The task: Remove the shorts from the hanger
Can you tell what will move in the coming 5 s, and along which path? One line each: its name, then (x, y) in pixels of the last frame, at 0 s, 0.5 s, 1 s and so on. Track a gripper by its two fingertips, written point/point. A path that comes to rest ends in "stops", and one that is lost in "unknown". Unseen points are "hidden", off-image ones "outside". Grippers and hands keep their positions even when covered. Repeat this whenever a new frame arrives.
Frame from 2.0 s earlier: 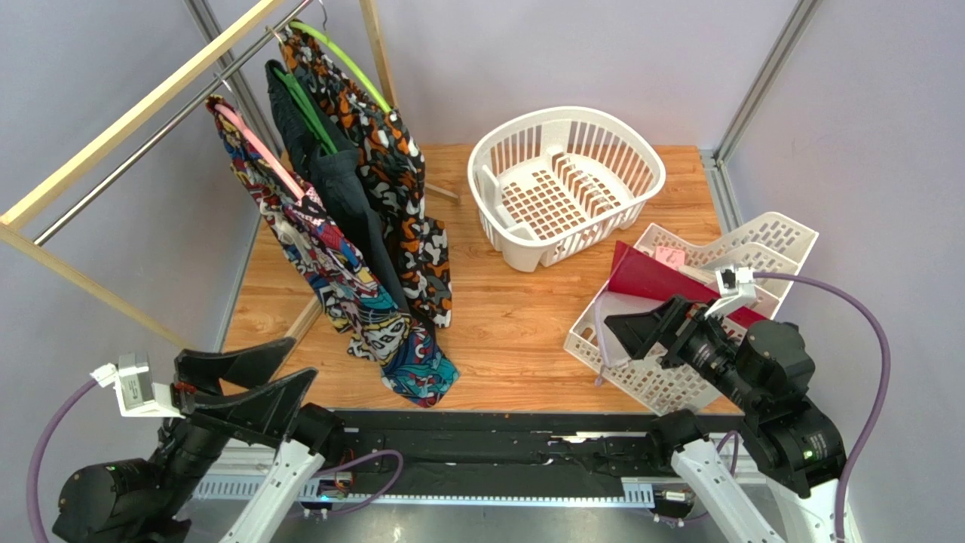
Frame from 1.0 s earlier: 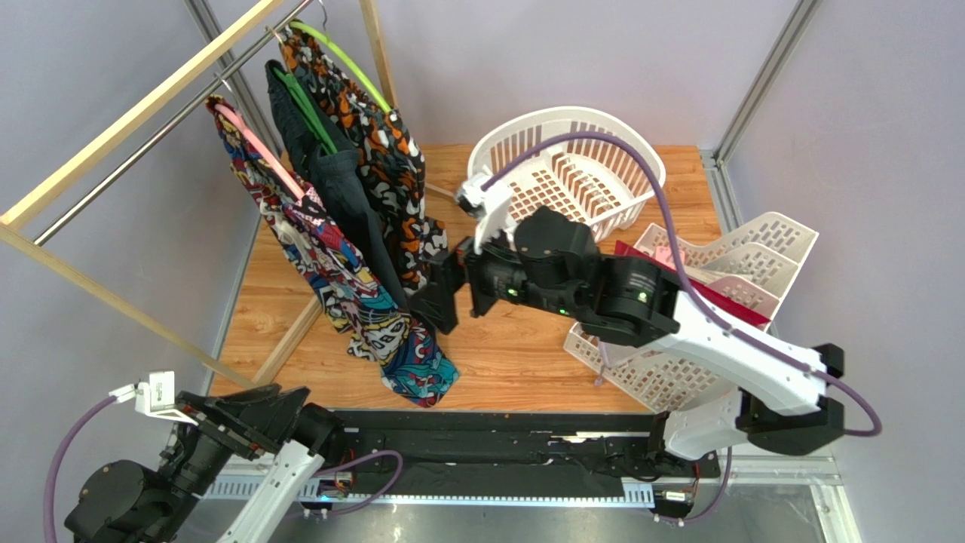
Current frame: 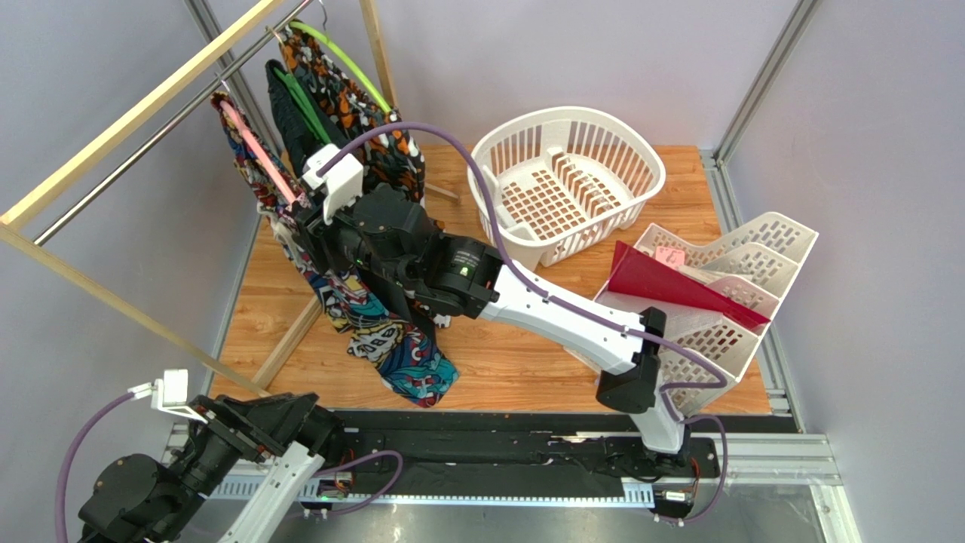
colorful comic-print shorts: (335, 275) (323, 275) (291, 265) (269, 271) (280, 263) (339, 274) (385, 333) (392, 340) stops
pink hanger: (258, 152) (246, 157) (226, 154) (214, 156) (246, 135) (311, 160) (347, 274) (365, 292) (362, 296) (360, 296) (358, 287)
robot's left gripper: (292, 391)/(314, 389) (292, 392)/(314, 391) (293, 393)/(314, 392) (293, 394)/(314, 393) (296, 394)/(317, 393) (297, 394)/(318, 394) (322, 341)/(342, 346) (339, 274)/(354, 275) (332, 265)/(354, 266) (338, 262)/(357, 262) (358, 250)/(358, 250)
robot's right gripper: (295, 236)/(314, 223) (296, 230)/(299, 228) (286, 229)/(289, 228) (281, 231)/(283, 231) (304, 210)/(306, 210) (371, 222)/(372, 222) (423, 309)/(424, 307) (443, 328)/(443, 325) (444, 334)/(445, 332) (444, 333)/(444, 331) (439, 331)/(445, 318)

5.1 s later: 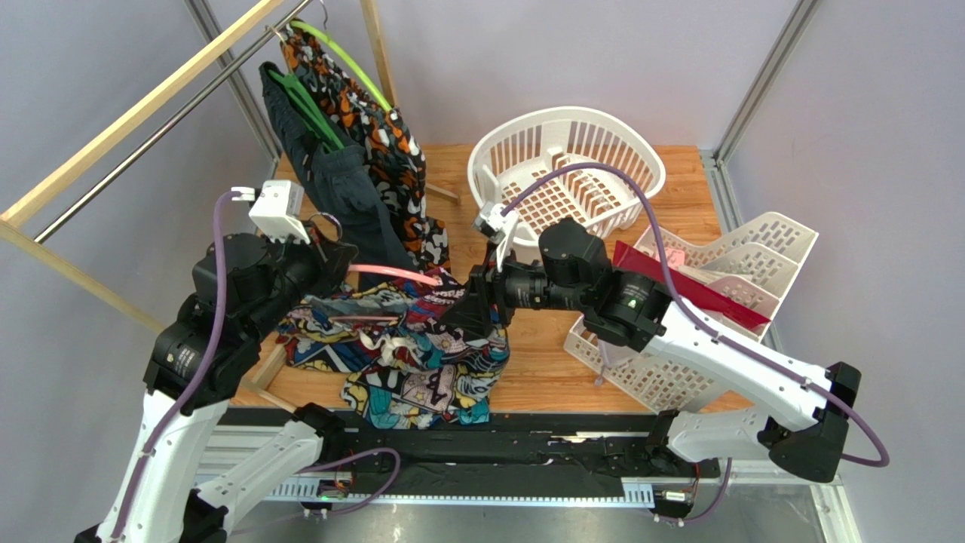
colorful comic-print shorts: (398, 344) (395, 345) (386, 353) (386, 354) (395, 354) (397, 354) (387, 360) (373, 373) stops
pink hanger: (357, 285) (347, 290) (338, 301) (338, 306) (349, 306) (357, 311) (358, 304) (364, 297) (379, 299) (387, 312) (390, 309)
robot's left gripper: (354, 244)/(354, 244) (339, 255)/(339, 255) (340, 268)/(340, 268) (348, 274)/(348, 274) (357, 271)/(357, 271) (361, 277)/(361, 277) (347, 274)/(347, 274) (347, 262)/(347, 262) (379, 263)/(379, 263) (395, 276)/(395, 276) (400, 275)/(400, 275)
robot's right gripper: (440, 319)/(452, 303) (440, 288)/(462, 278) (415, 280)/(442, 271) (425, 274)/(443, 267) (438, 268)/(443, 266) (459, 269)/(459, 269) (506, 274)/(506, 274) (516, 285)/(516, 285) (522, 285)/(530, 281) (488, 336)/(510, 305) (486, 339)/(488, 336)

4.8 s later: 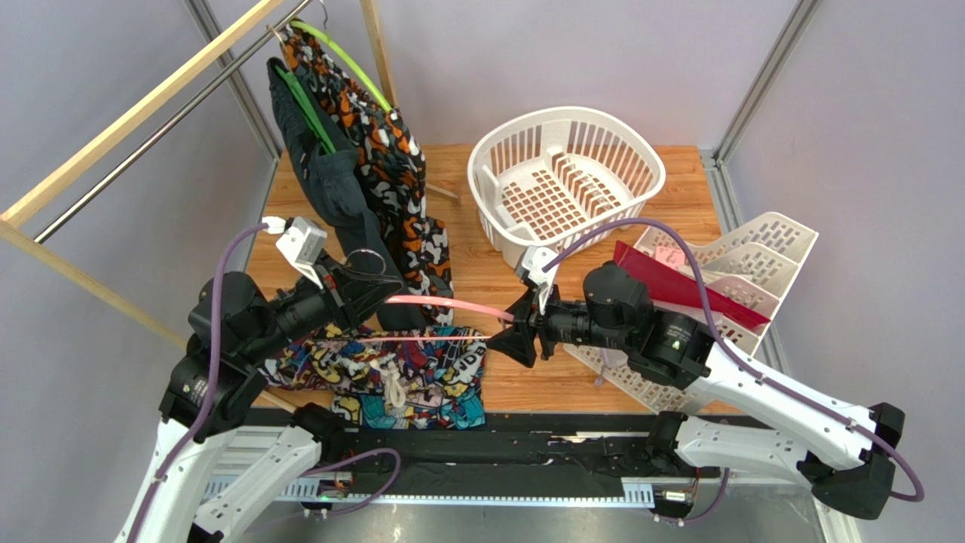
colorful comic-print shorts: (380, 374) (377, 371) (382, 356) (383, 350) (383, 354) (383, 354) (382, 357) (376, 360) (380, 366) stops
pink hanger: (391, 314) (389, 300) (401, 291) (407, 290) (408, 294) (407, 293) (414, 294) (413, 286) (351, 223) (281, 167) (222, 173)
robot's left gripper: (401, 278)/(401, 278) (386, 262)/(400, 269) (322, 286)/(344, 287) (306, 314)/(339, 303) (311, 300)/(350, 285) (319, 289)/(336, 282) (321, 290)/(321, 290) (295, 299)/(295, 299) (305, 312)/(305, 312) (319, 321)/(319, 321) (316, 325)/(316, 325)
robot's right gripper: (486, 344)/(497, 324) (482, 337)/(482, 335) (490, 331)/(491, 330) (488, 333)/(489, 331) (487, 335)/(488, 334) (488, 337)/(488, 335) (496, 338)/(497, 336) (505, 328)/(506, 327) (460, 271)/(461, 269) (371, 223)/(372, 221) (321, 228)/(322, 227)

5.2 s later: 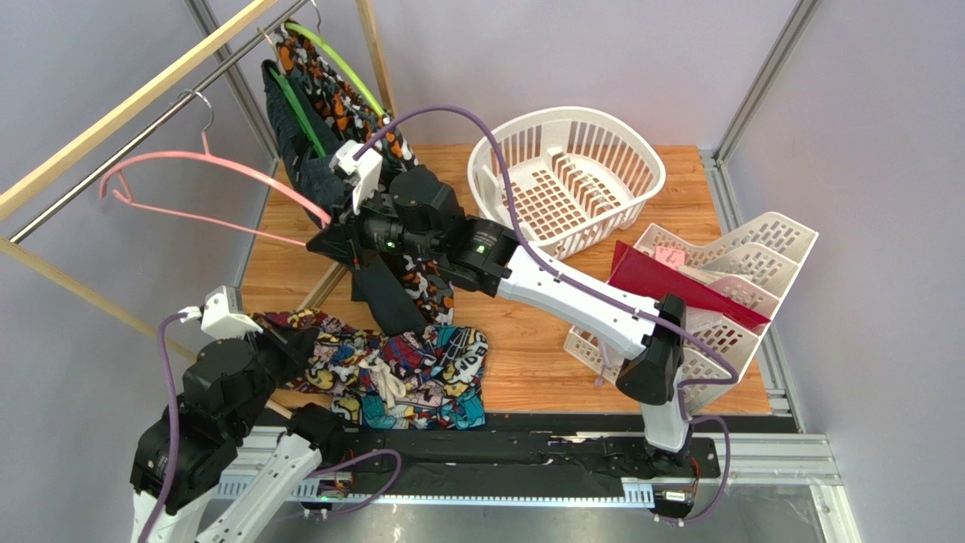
colorful comic-print shorts: (377, 371) (374, 371) (378, 371) (386, 370) (389, 370) (390, 370) (391, 367) (400, 359) (432, 323) (496, 202) (525, 136)
pink hanger: (216, 192) (223, 192) (241, 203) (249, 201) (236, 209) (244, 204) stops
robot's left gripper: (315, 326)/(315, 326) (312, 327)/(312, 327) (325, 327)/(325, 327) (349, 323)/(349, 323) (356, 323)/(356, 323) (371, 320)/(371, 320) (371, 316)/(371, 316) (360, 316)/(372, 318) (355, 331)/(371, 330) stops
robot's right gripper: (314, 242)/(316, 241) (306, 252)/(323, 238) (360, 277)/(389, 252) (402, 330)/(426, 302) (370, 368)/(388, 331) (371, 368)/(387, 331) (384, 342)/(384, 342) (413, 303)/(413, 303) (446, 228)/(446, 228) (517, 90)/(517, 90) outside

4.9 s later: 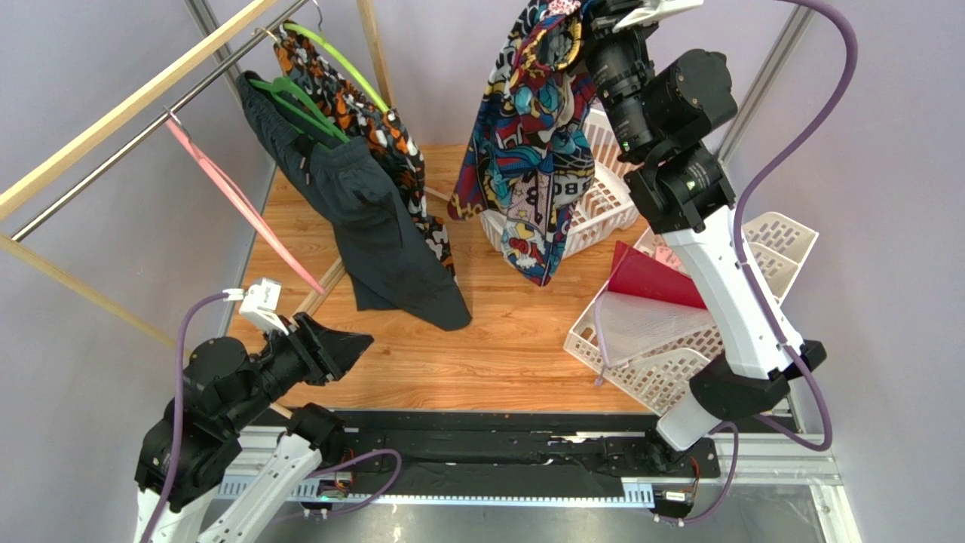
colorful comic-print shorts: (526, 139) (522, 128) (535, 121) (545, 138) (547, 169) (537, 190) (536, 188) (533, 195) stops
robot's left gripper: (355, 334)/(372, 333) (353, 339)/(369, 337) (353, 340)/(369, 338) (351, 341)/(367, 339) (346, 346)/(362, 344) (343, 343)/(360, 341) (344, 343)/(361, 342) (347, 345)/(365, 343) (353, 350)/(370, 348) (376, 358)/(391, 355) (394, 365)/(408, 361)
robot's right gripper: outside outside outside (574, 1)/(574, 1) (560, 100)/(560, 100) (539, 168)/(539, 168) (544, 170)/(544, 170) (530, 170)/(561, 172) (522, 166)/(556, 166) (486, 281)/(518, 273) (514, 341)/(542, 329)

